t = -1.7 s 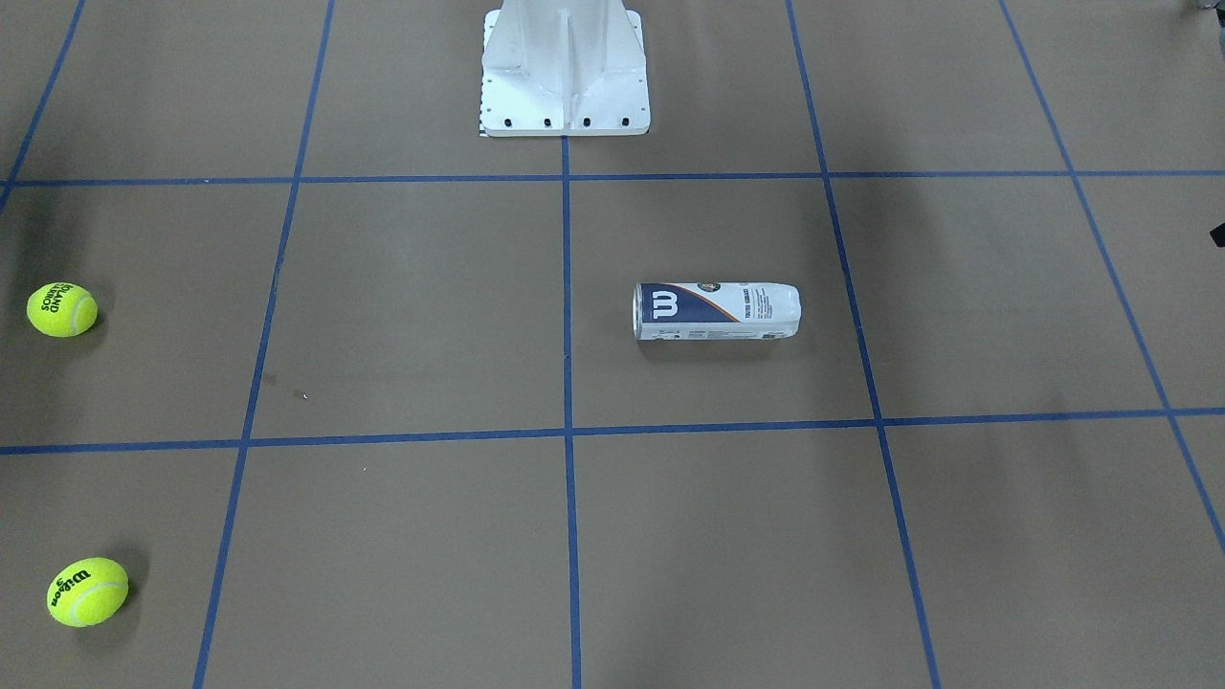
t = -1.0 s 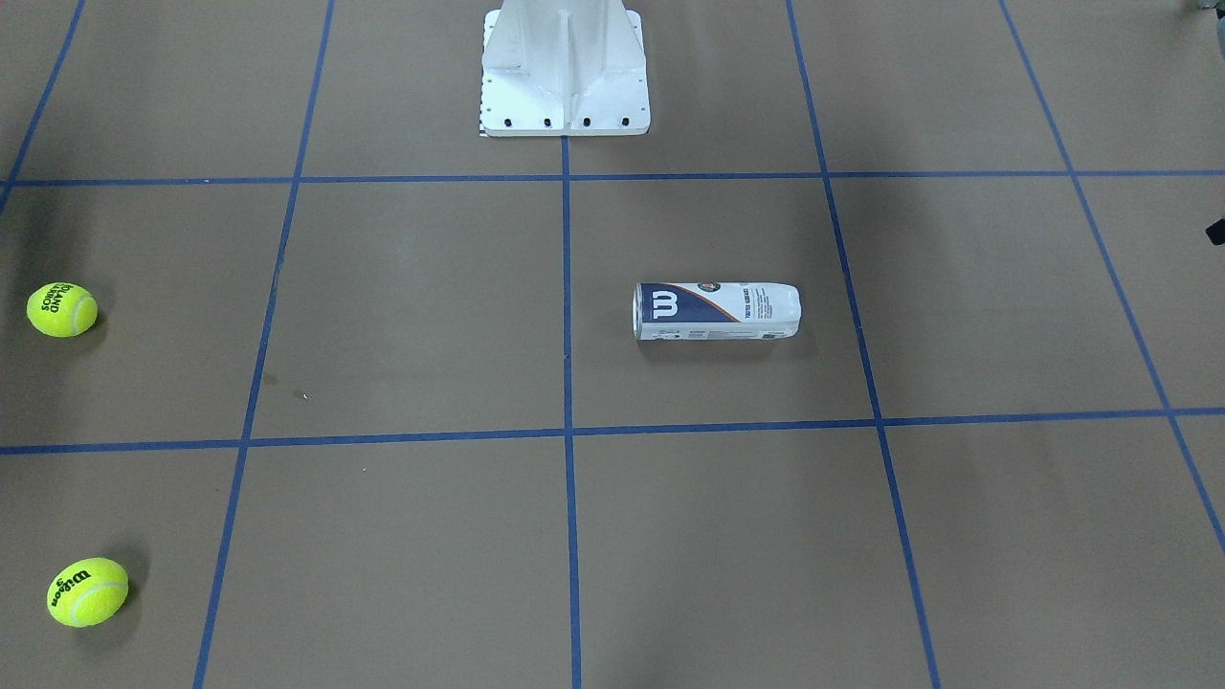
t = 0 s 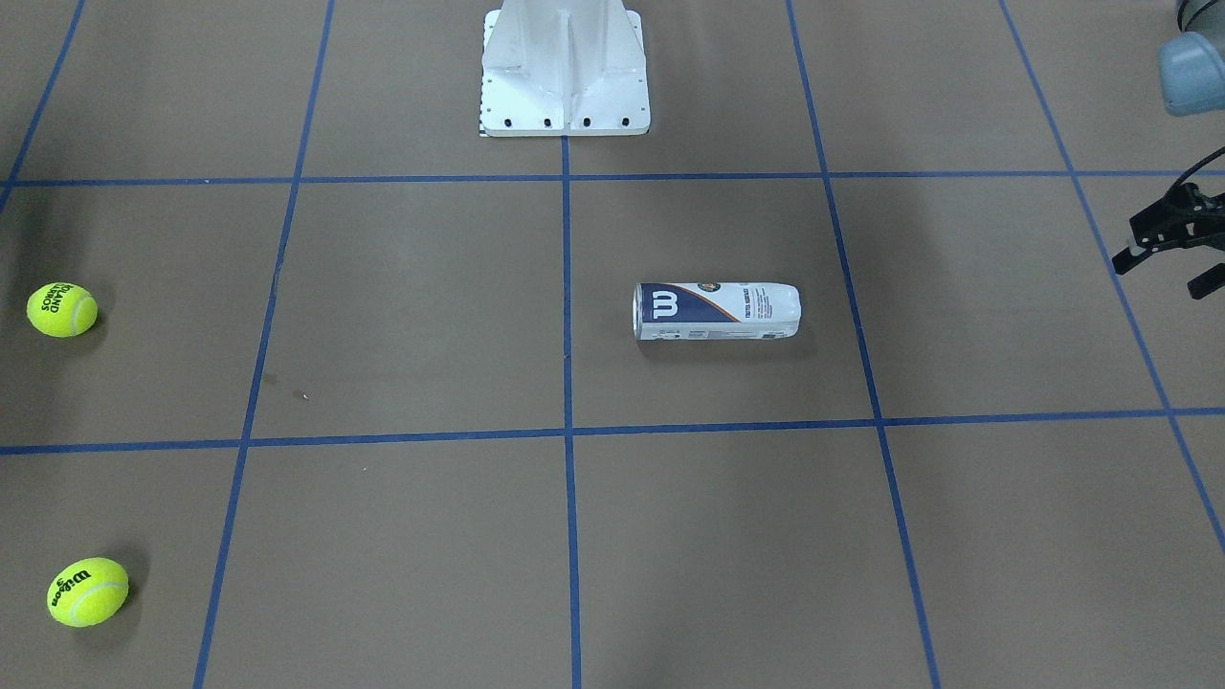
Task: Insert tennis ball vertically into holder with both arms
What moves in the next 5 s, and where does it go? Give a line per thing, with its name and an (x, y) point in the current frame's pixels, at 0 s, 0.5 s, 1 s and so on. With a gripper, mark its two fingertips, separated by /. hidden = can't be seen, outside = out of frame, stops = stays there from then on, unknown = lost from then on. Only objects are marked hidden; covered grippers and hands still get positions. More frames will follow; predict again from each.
robot's left gripper: (1191, 292)/(1120, 269) (1047, 321)/(977, 275) (843, 318)/(790, 255) (735, 334)/(705, 270) (681, 334)/(663, 273) (653, 337)/(648, 281) (639, 330)/(637, 276) (638, 330)/(636, 275) (641, 336)/(639, 282) stops

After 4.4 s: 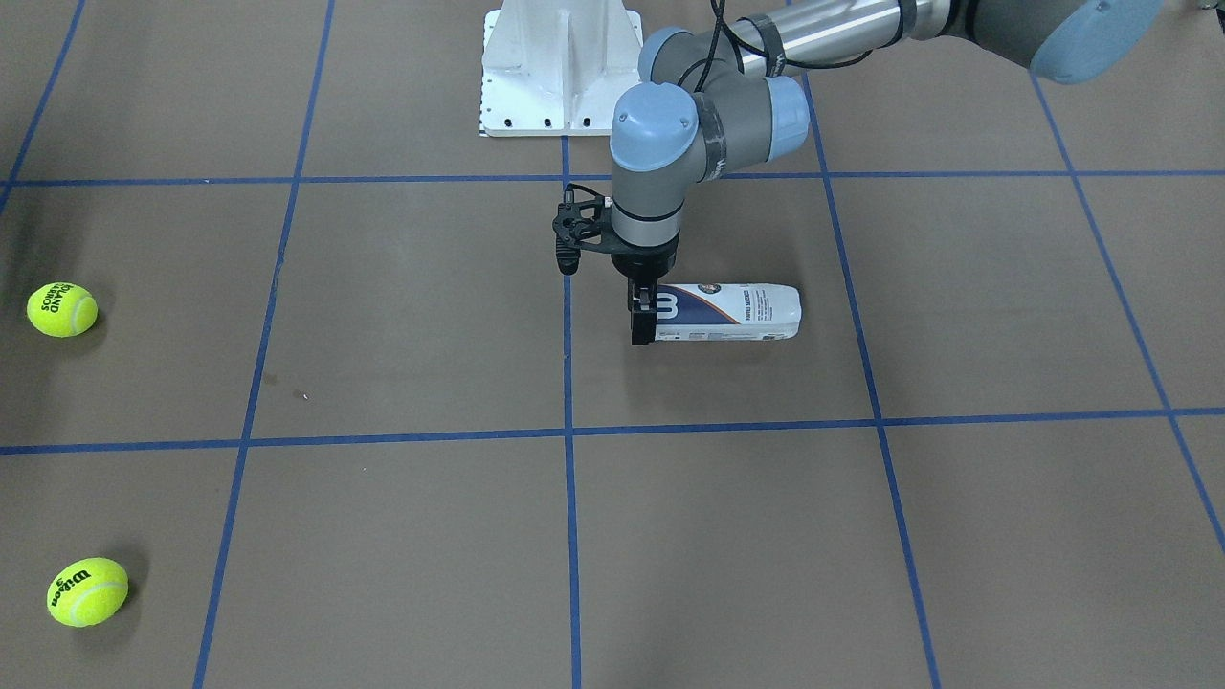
white and blue tennis ball can: (718, 312) (718, 312) (718, 312) (718, 312) (718, 312) (716, 311) (714, 310) (695, 312) (626, 310) (564, 308) (554, 308)
robot's left gripper: (640, 343)/(639, 290) (641, 344)/(639, 290) (642, 344)/(641, 291) (643, 345)/(641, 291) (643, 344)/(641, 291) (642, 344)/(640, 291) (636, 342)/(636, 296) (617, 339)/(616, 295) (561, 337)/(553, 292) (516, 318)/(494, 268) (520, 323)/(491, 270)

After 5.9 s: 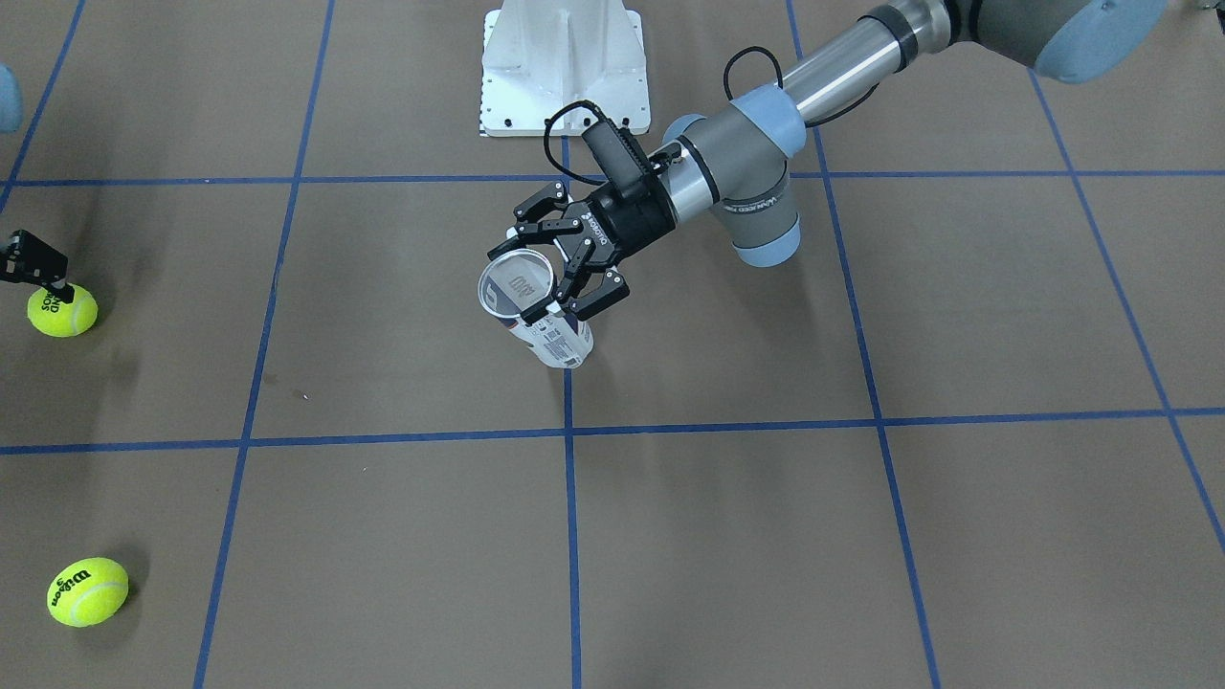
white and blue tennis ball can: (536, 308) (537, 309) (537, 310) (533, 303) (522, 286) (520, 278) (534, 283) (545, 285) (556, 286) stops
yellow tennis ball: (61, 310) (61, 310) (61, 310) (75, 315) (108, 328) (169, 333) (267, 327) (365, 294) (463, 260) (532, 237) (552, 232)
robot's left gripper: (520, 318)/(492, 266) (522, 320)/(493, 267) (522, 321)/(493, 269) (525, 318)/(496, 265) (520, 297)/(491, 244) (521, 275)/(489, 222) (538, 277)/(506, 227) (567, 280)/(536, 233) stops
robot's right gripper: (69, 299)/outside (84, 303)/(11, 319) (94, 305)/(23, 321) (93, 311)/(42, 322) (120, 325)/(70, 335) (192, 343)/(144, 352) (299, 331)/(250, 338) (425, 291)/(375, 295) (528, 259)/(474, 262) (571, 242)/(517, 244) (582, 237)/(528, 239)

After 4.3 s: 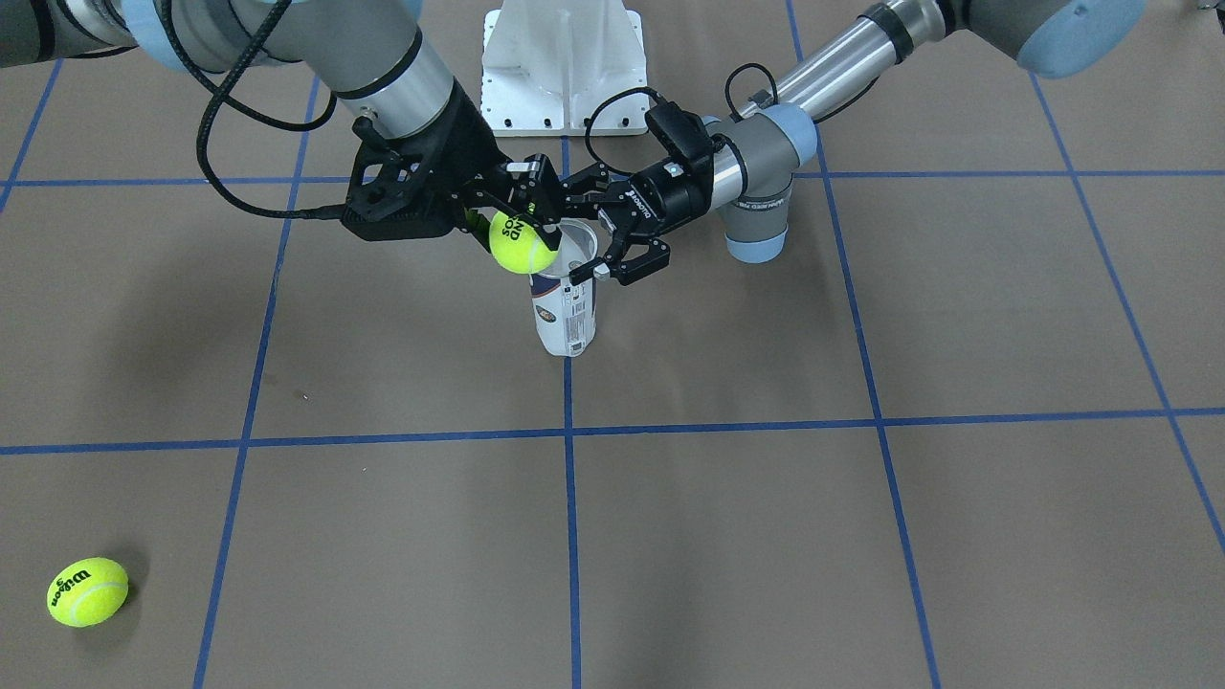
yellow tennis ball: (523, 239) (548, 233) (553, 232) (557, 258) (563, 296) (568, 330) stops
robot's left gripper: (567, 277)/(534, 231) (565, 276)/(533, 230) (566, 278)/(533, 231) (567, 278)/(533, 231) (568, 279)/(534, 231) (571, 280)/(535, 228) (571, 280)/(534, 228) (573, 282)/(536, 231) (580, 287)/(539, 237) stops
robot's right gripper: (556, 246)/(502, 248) (581, 238)/(527, 241) (583, 236)/(529, 239) (585, 239)/(530, 241) (591, 238)/(522, 241) (592, 238)/(522, 241) (588, 238)/(519, 241) (490, 299)/(422, 292) (372, 360)/(300, 352) (273, 429)/(197, 420) (193, 475)/(112, 467)

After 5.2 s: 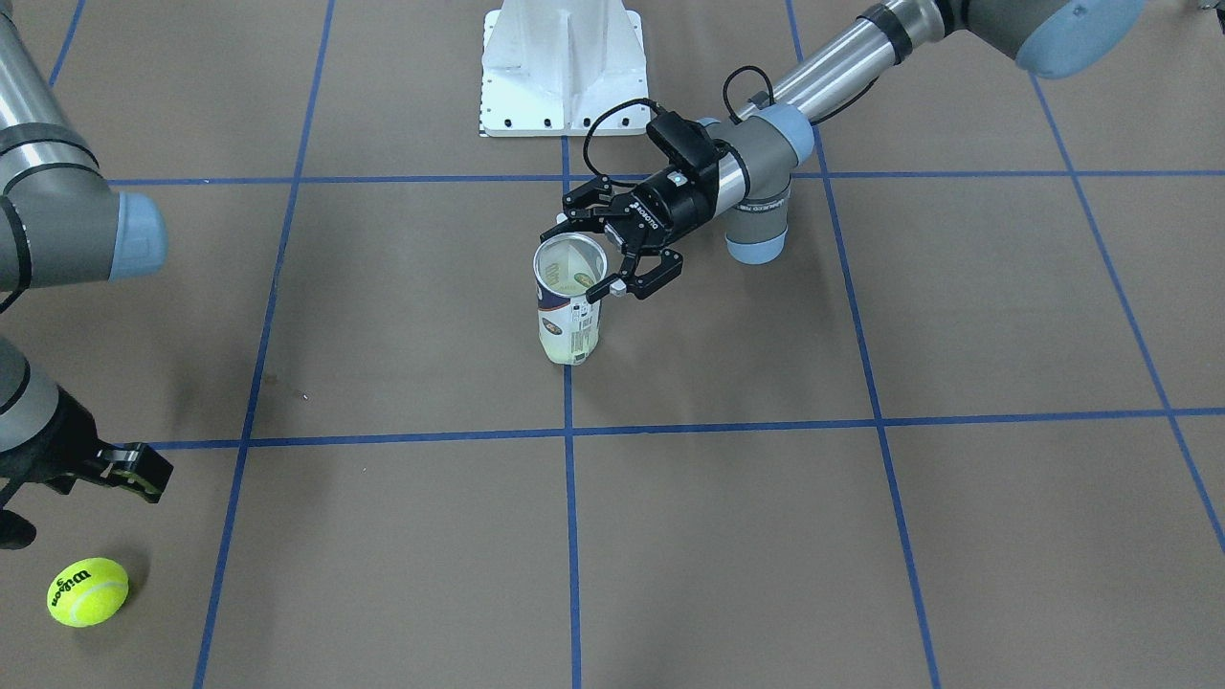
yellow Wilson tennis ball: (88, 591) (88, 591) (96, 584) (126, 557) (155, 531) (233, 465) (380, 344) (513, 238) (533, 241) (553, 244) (569, 252)
robot's right gripper: (158, 496)/(76, 488) (110, 560)/(28, 550) (128, 579)/(50, 567) (124, 582)/(65, 573) (142, 579)/(88, 572) (284, 411)/(231, 402) (460, 240)/(412, 234) (552, 221)/(504, 215) (588, 220)/(540, 216) (599, 226)/(551, 223) (599, 233)/(552, 229)

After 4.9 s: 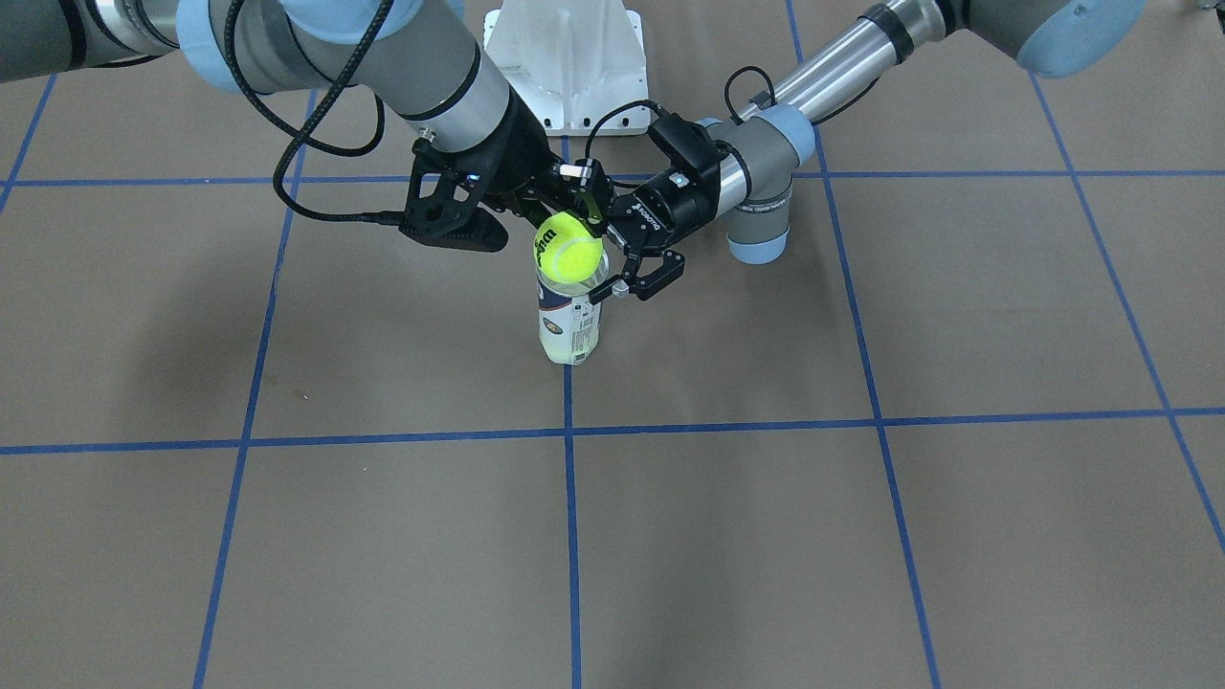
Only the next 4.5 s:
yellow Wilson tennis ball: (569, 247) (569, 269) (570, 292) stops
robot's left gripper: (587, 298)/(545, 248) (586, 297)/(544, 247) (587, 297)/(544, 248) (584, 291)/(540, 238) (584, 261)/(536, 200) (699, 286)/(631, 229) (909, 362)/(832, 316) (1080, 424)/(996, 398) (1202, 453)/(1122, 439) outside/(1188, 416)
robot's right gripper: (599, 231)/(552, 227) (602, 232)/(550, 227) (611, 226)/(541, 221) (600, 231)/(526, 225) (548, 256)/(476, 245) (460, 285)/(390, 275) (329, 334)/(260, 324) (190, 384)/(117, 378) (72, 432)/outside outside

